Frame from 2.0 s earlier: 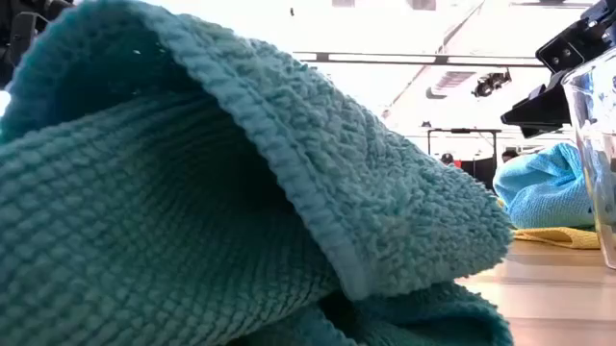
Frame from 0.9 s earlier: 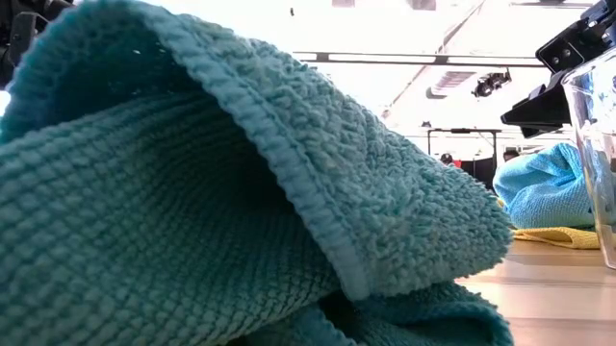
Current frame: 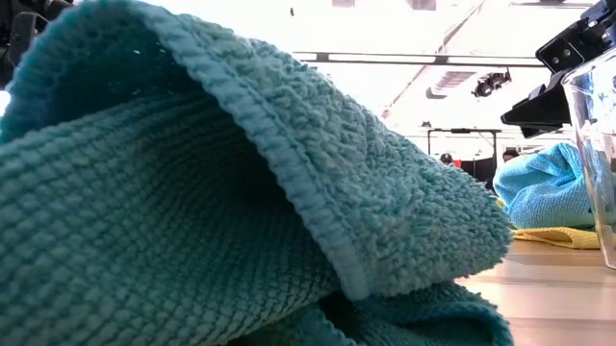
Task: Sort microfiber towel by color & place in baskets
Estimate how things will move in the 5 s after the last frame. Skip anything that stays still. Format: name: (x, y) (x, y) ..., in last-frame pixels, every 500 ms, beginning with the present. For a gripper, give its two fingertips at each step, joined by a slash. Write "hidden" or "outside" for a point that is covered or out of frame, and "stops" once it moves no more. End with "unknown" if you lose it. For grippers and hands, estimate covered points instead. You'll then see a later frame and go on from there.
robot's left gripper: (154, 68)/(154, 68) (154, 68)/(154, 68) (154, 68)/(154, 68) (154, 68)/(154, 68) (156, 72)/(156, 72) (170, 74)/(170, 74) (221, 40)/(221, 40) (298, 30)/(298, 28) (328, 110)/(326, 110) (323, 167)/(322, 169) (318, 91)/(318, 91)

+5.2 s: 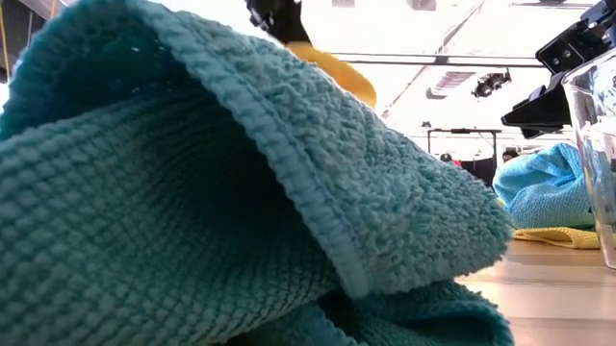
yellow microfiber towel: (325, 104) (323, 83) (327, 105) (303, 103) (291, 96) hidden hidden hidden hidden hidden hidden
robot's left gripper: (315, 45)/(315, 45) (319, 8)/(319, 8) (313, 46)/(313, 46) (304, 43)/(304, 43) (298, 37)/(298, 37) (332, 94)/(332, 94) (345, 143)/(345, 143) (347, 143)/(348, 144) (338, 124)/(341, 129) (276, 46)/(277, 42) (193, 49)/(192, 43)

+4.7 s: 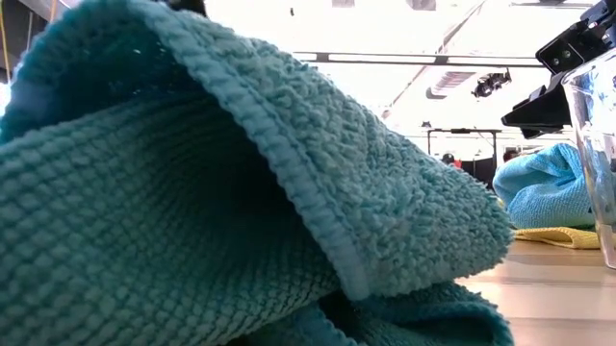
yellow microfiber towel: (464, 213) (464, 213) (464, 213) (464, 213) (464, 213) (464, 213) (464, 213) (464, 213) (464, 213) (464, 213) (462, 185)
robot's left gripper: (233, 49)/(232, 44) (178, 53)/(176, 47) (161, 79)/(159, 76) (161, 79)/(158, 75) (161, 83)/(159, 77) (169, 100)/(168, 96) stops
robot's right gripper: (503, 122)/(503, 122) (503, 122)/(503, 122) (500, 122)/(500, 122) (499, 123)/(499, 123) (495, 116)/(495, 116) (468, 101)/(468, 101) (429, 91)/(429, 91) (459, 153)/(459, 153) (447, 181)/(461, 179) (449, 212)/(465, 207) (453, 170)/(454, 170)

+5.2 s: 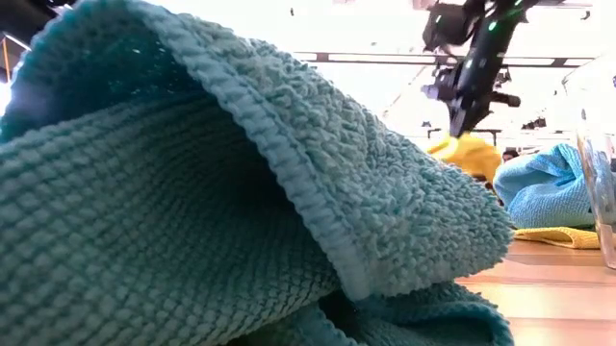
yellow microfiber towel: (460, 167) (411, 139) (354, 127) hidden hidden hidden hidden hidden hidden hidden hidden
robot's left gripper: (170, 101)/(168, 98) (170, 101)/(169, 98) (170, 101)/(169, 98) (170, 101)/(169, 98) (169, 102)/(168, 99) (166, 115)/(164, 113) (166, 115)/(165, 112) (167, 115)/(166, 112) (168, 113)/(167, 110) (175, 96)/(174, 91) (189, 85)/(187, 80)
robot's right gripper: (453, 138)/(453, 138) (397, 87)/(397, 87) (352, 98)/(352, 98) (337, 127)/(337, 127) (330, 180)/(330, 180) (321, 198)/(321, 198) (314, 175)/(316, 175) (325, 150)/(327, 152) (368, 115)/(368, 115) (413, 96)/(413, 96) (424, 89)/(424, 89)

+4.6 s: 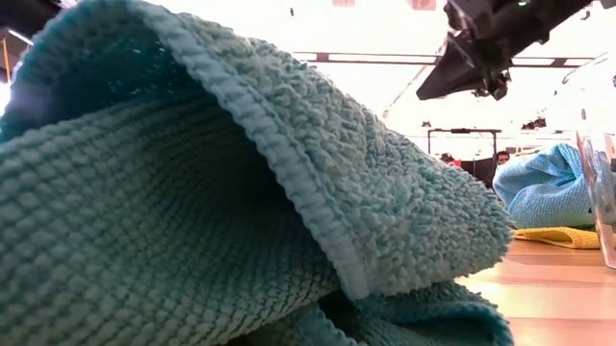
teal microfiber towel: hidden hidden hidden hidden hidden hidden hidden (306, 133) (296, 101) (313, 101) (408, 69)
robot's left gripper: (178, 92)/(177, 87) (190, 82)/(188, 77) (245, 86)/(248, 83) (288, 156)/(293, 155) (295, 161)/(300, 160) (303, 137)/(307, 133) (302, 159)/(303, 159) (309, 24)/(309, 24) outside outside (267, 14)/(266, 3)
robot's right gripper: (417, 96)/(417, 96) (425, 94)/(425, 94) (424, 110)/(424, 110) (424, 110)/(424, 110) (423, 108)/(423, 108) (424, 109)/(424, 109) (422, 105)/(422, 105) (363, 7)/(366, 15) (285, 12)/(298, 27) (273, 41)/(275, 42) outside

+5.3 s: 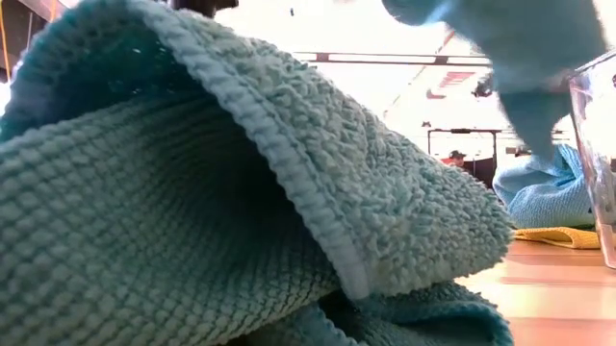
robot's left gripper: (236, 86)/(234, 79) (227, 116)/(227, 109) (226, 111)/(225, 103) (223, 109)/(222, 102) (221, 108)/(218, 100) (220, 107)/(218, 99) (220, 108)/(218, 100) (219, 109)/(217, 101) (219, 108)/(218, 100) (220, 107)/(219, 99) (229, 99)/(228, 90)
robot's right gripper: outside outside outside outside outside outside outside outside outside (572, 67)/(572, 67) (439, 129)/(439, 129)

